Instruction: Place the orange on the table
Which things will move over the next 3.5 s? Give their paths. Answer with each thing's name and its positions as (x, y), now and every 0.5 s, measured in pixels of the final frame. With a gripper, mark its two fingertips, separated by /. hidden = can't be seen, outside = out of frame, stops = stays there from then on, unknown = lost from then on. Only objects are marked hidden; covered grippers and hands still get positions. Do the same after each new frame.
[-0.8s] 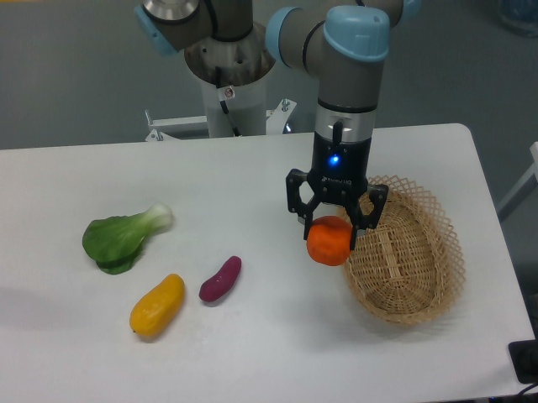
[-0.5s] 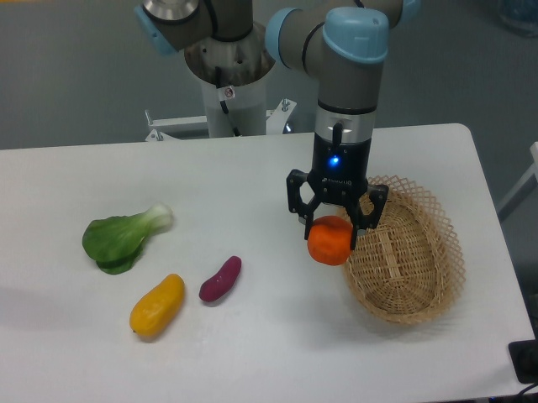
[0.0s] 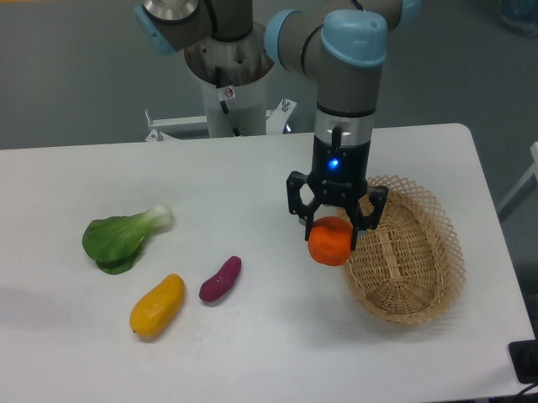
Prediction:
orange: (330, 241) (316, 269) (281, 303) (246, 336) (233, 330) stops
gripper: (348, 247)/(311, 239) (335, 272)/(297, 268) (305, 330)/(270, 334) (263, 338)/(230, 339) (246, 330)/(215, 330) (245, 327)/(210, 326) (253, 326)/(206, 325) (270, 326)/(220, 323)

